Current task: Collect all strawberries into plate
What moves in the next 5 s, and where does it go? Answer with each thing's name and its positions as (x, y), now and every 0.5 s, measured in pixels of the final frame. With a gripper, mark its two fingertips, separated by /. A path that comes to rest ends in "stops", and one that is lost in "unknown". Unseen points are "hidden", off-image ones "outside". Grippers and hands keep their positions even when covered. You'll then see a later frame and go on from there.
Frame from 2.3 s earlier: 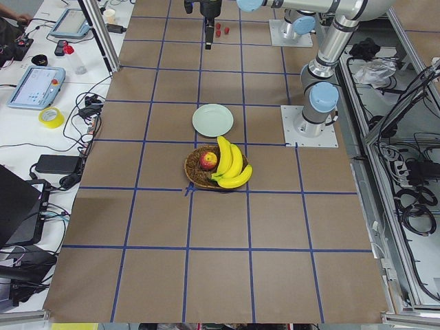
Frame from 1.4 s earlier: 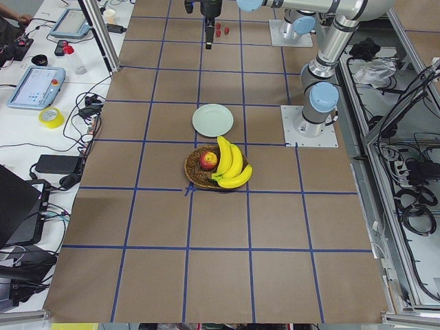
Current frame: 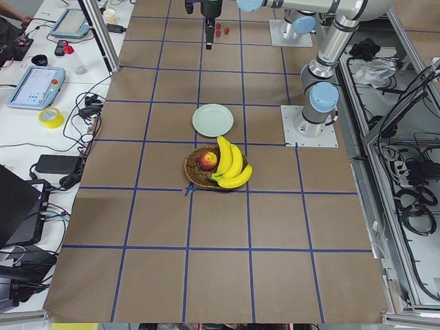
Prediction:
red strawberry: (218, 33) (218, 33) (218, 33) (218, 33) (218, 33) (217, 34) (216, 34) (213, 49) (211, 63) (209, 67) (208, 71)
robot's right gripper: outside (219, 1)/outside (219, 21)/(219, 13) (218, 35)/(218, 27) (222, 39)/(221, 31) (223, 39)/(222, 34) (218, 39)/(218, 35) (216, 51)/(217, 47) (212, 69)/(215, 65) (210, 77)/(213, 73) (210, 65)/(214, 56)

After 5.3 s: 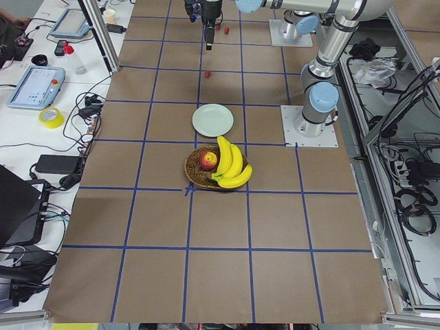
red strawberry: (207, 74) (207, 74) (207, 74) (207, 74) (207, 74) hidden hidden hidden hidden hidden (203, 126)
robot's left gripper: (209, 50)/(208, 37) (202, 47)/(199, 33) (205, 62)/(198, 50) (208, 72)/(198, 61) (211, 77)/(202, 68) (210, 77)/(204, 71) (207, 74)/(204, 71) (197, 74)/(195, 70) (197, 96)/(197, 92) (200, 116)/(201, 112) (199, 118)/(200, 108)
robot's right gripper: (211, 49)/(215, 40) (212, 35)/(213, 26) (214, 26)/(214, 18) (221, 32)/(221, 25) (221, 30)/(221, 26) (218, 28)/(218, 25) (219, 40)/(219, 36) (221, 57)/(223, 54) (219, 74)/(221, 71) (219, 82)/(221, 79) (213, 68)/(218, 59)

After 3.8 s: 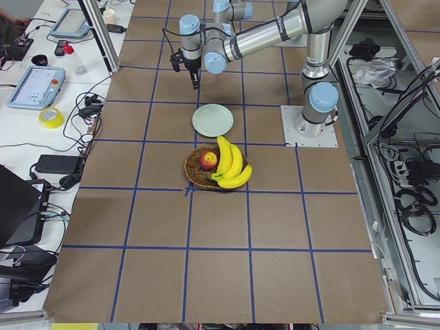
red strawberry: hidden hidden hidden hidden hidden (215, 82) (215, 82) (216, 81) (216, 80) (212, 86) (208, 92)
robot's left gripper: (196, 87)/(195, 82) (199, 111)/(200, 107) (200, 119)/(202, 111) (196, 104)/(198, 91) (207, 79)/(200, 68) (216, 81)/(206, 72) (220, 83)/(210, 76) (219, 84)/(212, 77) (217, 81)/(214, 78) (209, 82)/(206, 78) (203, 97)/(202, 92)
robot's right gripper: (221, 69)/(223, 66) (218, 81)/(221, 78) (215, 76)/(220, 69) (213, 50)/(216, 41) (221, 33)/(221, 24) (228, 33)/(228, 25) (230, 34)/(230, 29) (226, 33)/(226, 30) (221, 39)/(221, 35) (221, 53)/(223, 51) (218, 72)/(220, 69)

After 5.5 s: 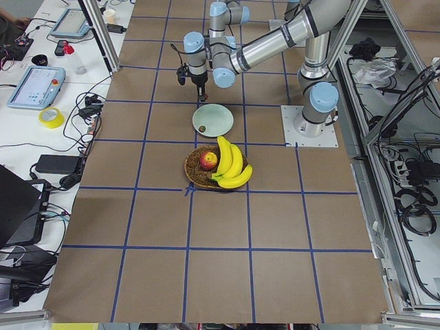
red strawberry: (204, 97) (204, 105) (204, 108) (204, 110) stops
red strawberry: hidden hidden hidden hidden (212, 82) (212, 82) (211, 81) (209, 81) (208, 99) (207, 117) (207, 120)
robot's left gripper: (204, 108)/(205, 103) (203, 110)/(205, 103) (201, 108)/(204, 95) (209, 88)/(205, 76) (215, 83)/(208, 72) (216, 85)/(210, 75) (215, 82)/(213, 78) (207, 82)/(205, 78) (205, 99)/(204, 95) (208, 120)/(209, 115) (202, 116)/(203, 105)
robot's right gripper: (216, 83)/(219, 81) (212, 71)/(217, 63) (201, 37)/(206, 29) (202, 9)/(206, 1) outside outside outside outside stops

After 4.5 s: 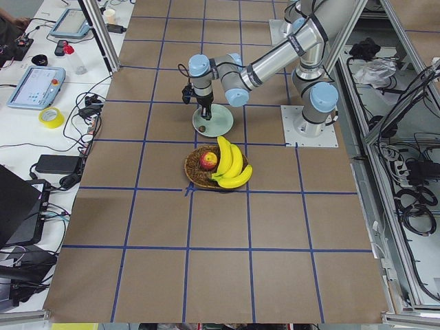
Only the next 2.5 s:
robot's left gripper: (208, 120)/(209, 115) (202, 116)/(203, 105) (199, 75)/(201, 62) (203, 51)/(204, 38) (204, 47)/(205, 33) (208, 47)/(208, 33)

